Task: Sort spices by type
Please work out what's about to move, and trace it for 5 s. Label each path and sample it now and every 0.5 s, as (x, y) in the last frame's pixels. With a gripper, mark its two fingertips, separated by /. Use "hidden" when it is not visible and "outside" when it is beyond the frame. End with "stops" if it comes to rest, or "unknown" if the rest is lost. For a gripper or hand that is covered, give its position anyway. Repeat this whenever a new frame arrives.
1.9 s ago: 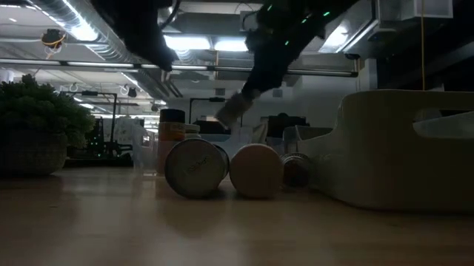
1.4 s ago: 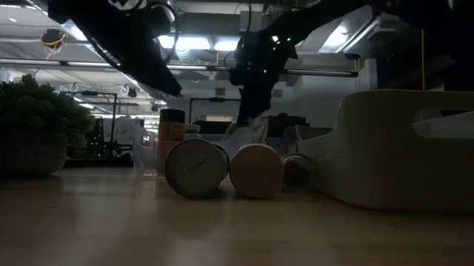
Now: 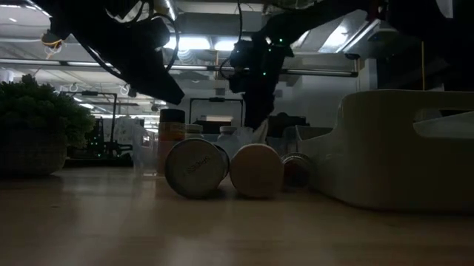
large spice jar with metal lid: (198, 168) (198, 168) (198, 168) (198, 168) (198, 168) (193, 167) (182, 167) (181, 167) (205, 132) (229, 97) (251, 66)
robot's left gripper: (180, 102)/(183, 98) (190, 79)/(194, 68) (171, 64)/(179, 41) (150, 93)/(166, 63) (168, 131)/(192, 101) (187, 158)/(215, 133) (179, 186)/(209, 167) (177, 191)/(199, 177) (176, 175)/(194, 159) (205, 134)/(219, 111) (265, 71)/(274, 44)
robot's right gripper: (247, 128)/(252, 131) (262, 102)/(265, 107) (281, 73)/(280, 79) (311, 15)/(307, 24) (367, 31)/(363, 38) (393, 78)/(387, 80) (401, 87)/(390, 91) (389, 84)/(379, 94) (389, 73)/(377, 89) (386, 53)/(372, 77) (377, 43)/(368, 71)

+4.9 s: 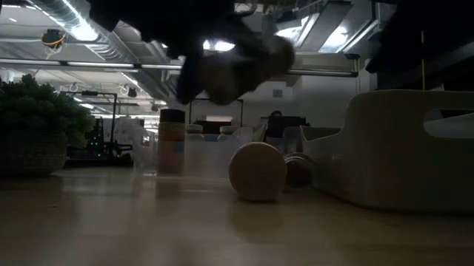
large spice jar with metal lid: (248, 69) (260, 51) (273, 33) (273, 20) (275, 7) (275, 4) (274, 6) (280, 7) (320, 13) (380, 23) (425, 46)
robot's left gripper: (255, 85)/(265, 56) (279, 40)/(287, 16) (279, 39)/(287, 17) (283, 25)/(290, 5) outside outside outside (286, 6)/outside (282, 11)/outside (282, 15)/outside (281, 17)/outside
robot's right gripper: (380, 43)/(370, 72) (343, 7)/(337, 39) outside/(329, 27) outside/(316, 25) outside outside outside outside outside outside/(356, 2) (413, 19)/(398, 41)

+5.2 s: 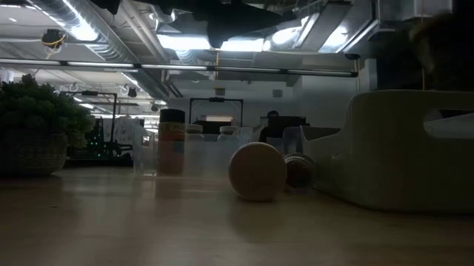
robot's left gripper: (281, 18)/outside (281, 18)/outside (281, 18)/outside (281, 19)/outside (281, 19)/outside (281, 19)/outside (281, 19)/outside (281, 19)/outside (258, 5)/outside (174, 55)/(170, 39) (149, 73)/(145, 63)
robot's right gripper: (431, 43)/(416, 62) (425, 96)/(417, 105) (425, 127)/(417, 130) (457, 158)/(440, 158) outside/(457, 169) outside/(463, 172) outside outside outside outside outside

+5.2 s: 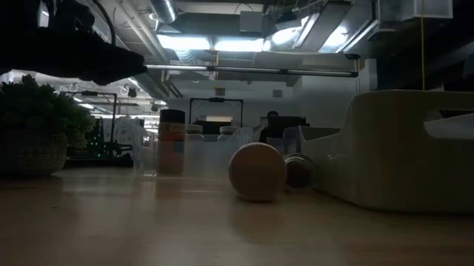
robot's left gripper: (147, 69)/(145, 61) (140, 72)/(138, 65) (132, 84)/(129, 78) (130, 91)/(127, 87) stops

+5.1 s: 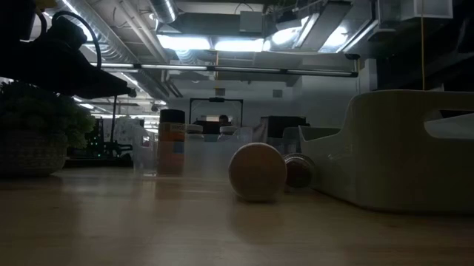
robot's right gripper: outside outside outside/(454, 29) outside outside outside outside outside outside outside outside

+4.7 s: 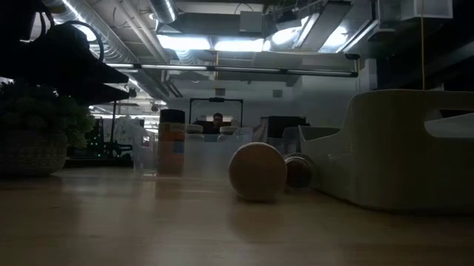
glass jar of orange-brown spice: hidden hidden hidden hidden hidden (447, 45) (371, 49) hidden hidden hidden hidden
robot's left gripper: (129, 96)/(128, 83) (129, 96)/(128, 83) (129, 97)/(128, 84) (129, 97)/(128, 84) (129, 97)/(128, 84) (129, 98)/(129, 83) (129, 98)/(129, 83) (129, 98)/(129, 83) (129, 98)/(129, 83) (129, 98)/(129, 82) (131, 87)/(131, 70)
robot's right gripper: outside outside outside outside outside outside/(461, 34) (370, 61)/(353, 64) (371, 122)/(352, 119) (367, 155)/(348, 149) (370, 155)/(347, 149) (380, 149)/(355, 143)

